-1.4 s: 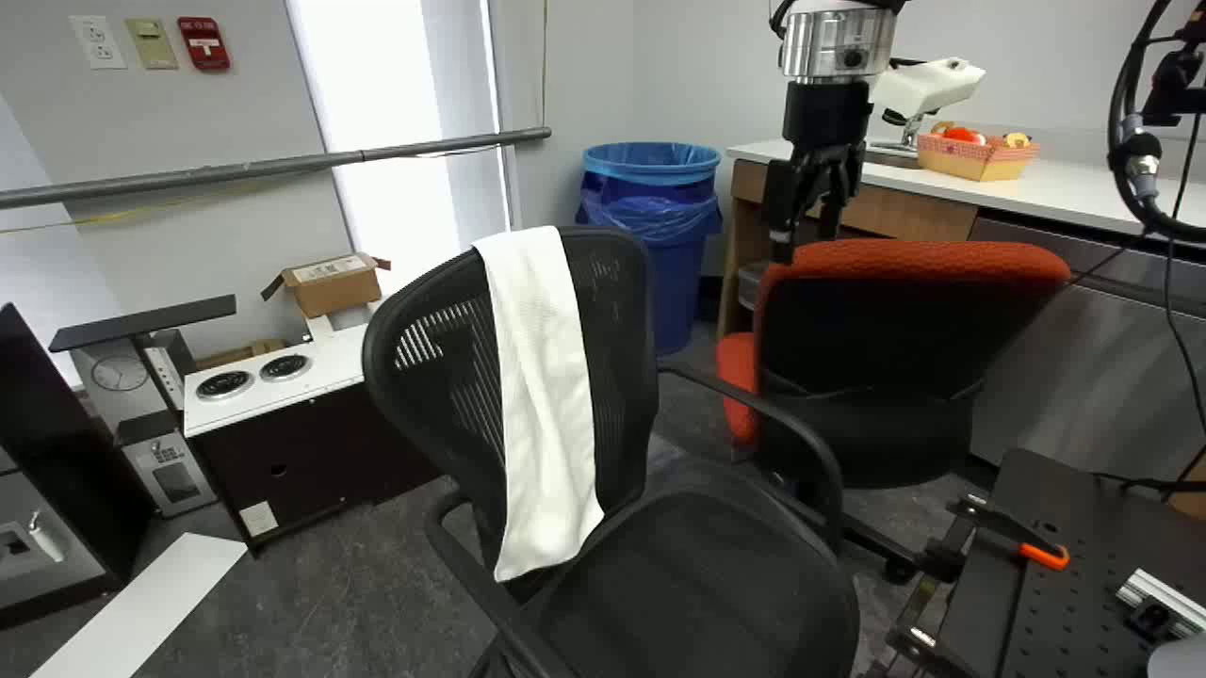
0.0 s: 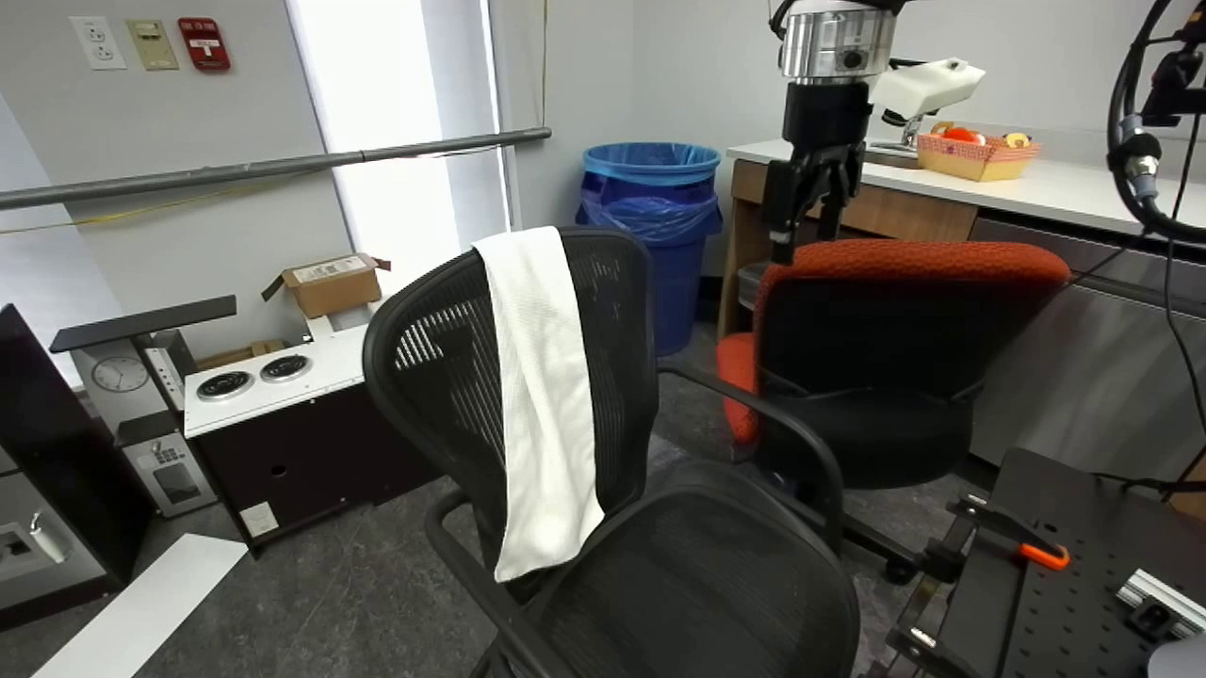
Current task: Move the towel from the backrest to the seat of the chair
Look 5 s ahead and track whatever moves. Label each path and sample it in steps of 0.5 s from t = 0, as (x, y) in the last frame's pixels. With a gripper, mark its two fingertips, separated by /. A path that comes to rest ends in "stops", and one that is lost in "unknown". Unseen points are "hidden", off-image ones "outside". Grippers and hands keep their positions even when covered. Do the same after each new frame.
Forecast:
gripper: (825, 237)/(784, 260) (812, 234)/(769, 257) (726, 207)/(679, 226) (670, 170)/(621, 184) (638, 173)/(589, 185) (637, 170)/(587, 183) (604, 182)/(549, 189) (563, 219)/(509, 226) (541, 236)/(501, 242) (523, 238)/(512, 240) (521, 238)/(516, 239)

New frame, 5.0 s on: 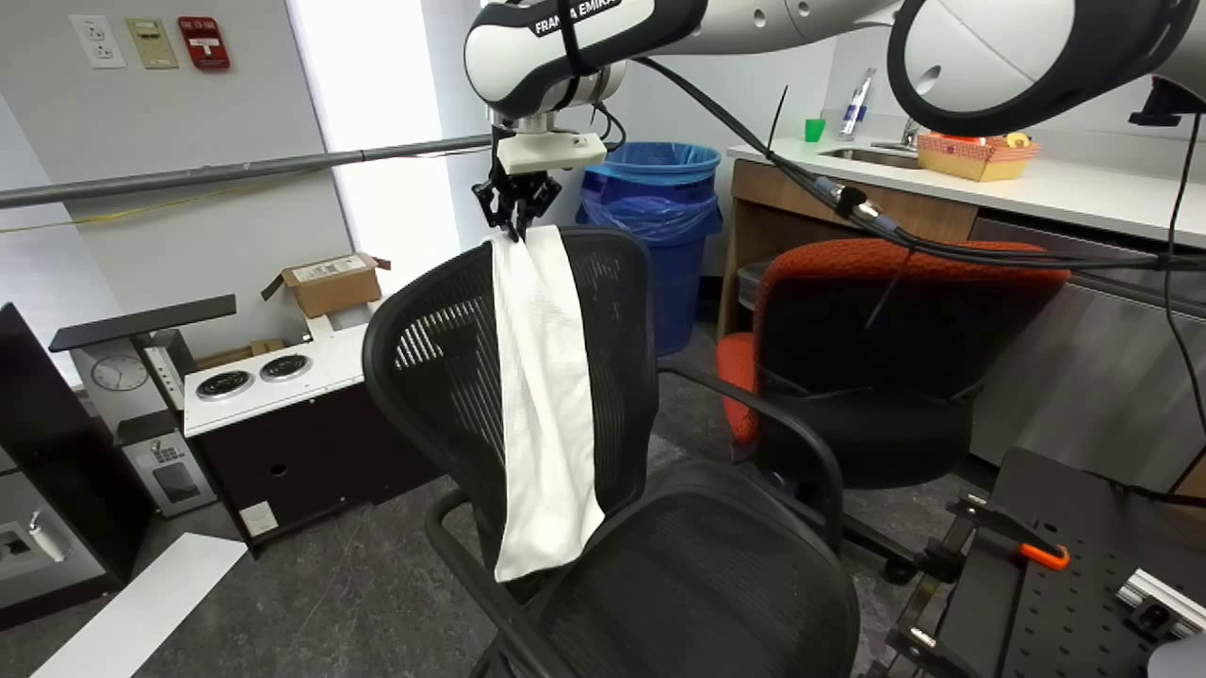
white towel: (543, 395) (540, 390) (536, 382) (534, 380) (533, 382) (536, 388) (541, 396) (549, 404) (558, 418) (578, 474) (597, 530)
gripper: (521, 238)/(516, 239) (508, 232)/(503, 234) (506, 226)/(501, 228) (498, 220)/(494, 222) (500, 221)/(496, 223) (500, 222)/(497, 224) (515, 290)/(511, 292) (587, 395)/(584, 398) (601, 405)/(598, 408) (617, 428)/(615, 431) (656, 490)/(653, 494)

